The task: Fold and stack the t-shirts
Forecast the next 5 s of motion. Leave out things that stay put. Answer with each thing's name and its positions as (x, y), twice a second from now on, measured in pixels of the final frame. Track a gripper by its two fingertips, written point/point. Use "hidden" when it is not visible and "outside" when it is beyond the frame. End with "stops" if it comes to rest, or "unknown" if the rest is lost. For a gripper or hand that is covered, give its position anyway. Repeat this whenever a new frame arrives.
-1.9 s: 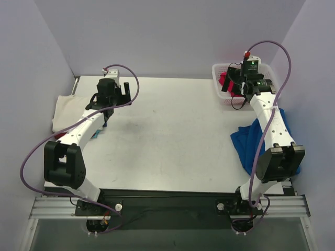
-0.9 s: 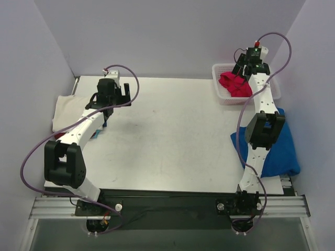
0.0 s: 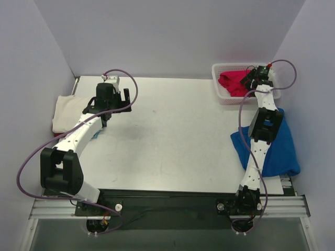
red t-shirt: (237, 84) (237, 83) (238, 82) (232, 80) (228, 63) (185, 71) (177, 104) (187, 119) (190, 119) (190, 119) (182, 119)
left gripper: (114, 89)/(126, 89) (114, 89)/(126, 89) (115, 89)/(127, 89) (115, 89)/(127, 89) (115, 88)/(127, 88) (113, 88)/(125, 87) (109, 89)/(121, 88) (115, 94)/(128, 93) (137, 98)/(147, 99) (162, 102)/(169, 106) (152, 99)/(157, 102)
right gripper: (242, 82)/(249, 89) (244, 84)/(247, 86) (244, 72)/(246, 74) (229, 63)/(231, 65) (227, 35)/(229, 37) (192, 25)/(194, 25) (192, 63)/(195, 63) (203, 100)/(205, 101) (205, 110)/(207, 111) stops

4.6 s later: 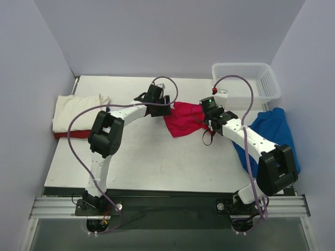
red t-shirt: (189, 119) (181, 119) (173, 119) (166, 116) (162, 104) (165, 118) (170, 125) (166, 121) (163, 120) stops
left gripper: (166, 102)/(172, 107) (150, 99)/(155, 101) (134, 95)/(138, 96) (117, 91)/(119, 90) (95, 85)/(97, 83) (94, 100)/(96, 98) (103, 113)/(105, 112) stops
right gripper: (204, 112)/(207, 113) (207, 111)/(209, 112) (210, 109)/(212, 111) (213, 106)/(214, 108) (217, 97)/(218, 100) (221, 105)/(222, 107) (208, 104)/(210, 105) (180, 114)/(185, 117) (150, 132)/(158, 137) (140, 137)/(149, 147) (139, 141)/(146, 150)

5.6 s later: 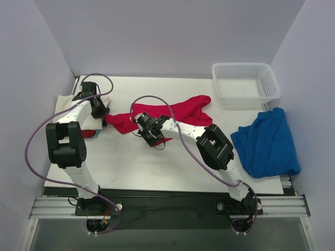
red t-shirt: (163, 120) (172, 109) (157, 98) (159, 94) (155, 99) (154, 118) (172, 126) (179, 123) stops
left gripper: (104, 117)/(106, 115) (101, 97)/(103, 95) (80, 74)/(82, 71) (56, 48)/(57, 46) (45, 33)/(47, 31) (80, 49)/(81, 47) (127, 73)/(132, 74) (127, 84)/(136, 89) (120, 118)/(128, 119) (120, 139)/(127, 138) (127, 144)/(132, 144)
right gripper: (150, 145)/(152, 146) (205, 82)/(207, 84) (225, 64)/(226, 66) (262, 58)/(263, 58) (270, 54)/(272, 52) (237, 62)/(239, 62) (225, 83)/(226, 85) (225, 88)/(227, 90) (222, 95)/(223, 96) (219, 98)/(221, 100) (218, 100)/(220, 102)

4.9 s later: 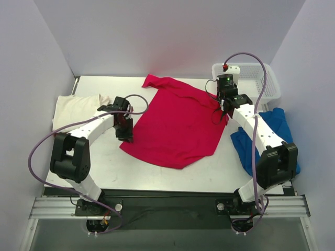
red t-shirt: (179, 123) (179, 123) (176, 119) (173, 112) (173, 110) (173, 110) (174, 110) (174, 109) (175, 107) (169, 115) (173, 114)
left gripper: (126, 142)/(132, 142) (131, 148)/(133, 148) (126, 133)/(128, 133) (125, 105)/(128, 104) (128, 109)/(133, 108) (133, 125)/(141, 125) (137, 133)/(142, 132) (140, 132)/(142, 131) (134, 108)/(137, 107) (123, 109)/(126, 108) (130, 115)/(133, 113)
right gripper: (218, 100)/(220, 101) (217, 101)/(219, 103) (221, 103)/(222, 105) (224, 103)/(225, 105) (224, 103)/(226, 105) (223, 103)/(225, 105) (223, 104)/(224, 105) (223, 104)/(225, 106) (227, 101)/(229, 103) (236, 96)/(238, 98) (233, 104)/(235, 105)

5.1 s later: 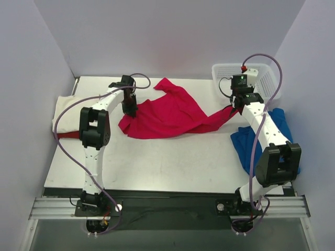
red t-shirt: (174, 114) (174, 113) (174, 113) (174, 113) (174, 113) (173, 112) (167, 102) (163, 85) (171, 74) (174, 85) (170, 92)
left gripper: (132, 116)/(135, 115) (123, 118)/(135, 117) (121, 132)/(132, 130) (124, 137)/(134, 135) (126, 138)/(134, 136) (128, 130)/(130, 128) (118, 94)/(120, 92) (104, 53)/(105, 50) (99, 40)/(100, 37) (88, 26)/(89, 24) (92, 29)/(93, 26)
right gripper: (232, 106)/(234, 107) (232, 105)/(234, 106) (229, 106)/(231, 107) (227, 106)/(229, 107) (227, 106)/(229, 108) (227, 106)/(229, 108) (233, 89)/(235, 90) (247, 57)/(248, 57) (257, 38)/(259, 37) (272, 20)/(274, 18) (255, 18)/(258, 17)

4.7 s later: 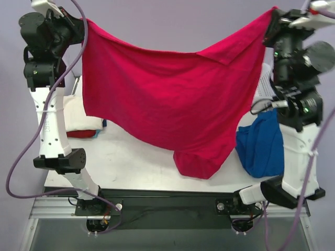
red t-shirt: (175, 95) (169, 90) (171, 87) (172, 84) (175, 73) (179, 53) (172, 70) (170, 118) (172, 136) (172, 138) (172, 135)
left gripper: (86, 24)/(87, 21) (91, 29)/(93, 27) (80, 23)/(82, 21) (69, 17)/(71, 14) (74, 22)/(75, 19) (81, 28)/(83, 25) (88, 70)/(90, 68) (100, 138)/(101, 136) (101, 154)/(103, 151) (100, 154)/(102, 152) (103, 140)/(104, 138)
right gripper: (273, 11)/(276, 9) (254, 20)/(256, 19) (274, 16)/(277, 15) (295, 12)/(298, 11) (281, 9)/(284, 7) (263, 6)/(266, 4) (245, 63)/(247, 61) (234, 133)/(236, 132) (232, 158)/(234, 156) (233, 162)/(235, 161) (238, 158)/(240, 156)

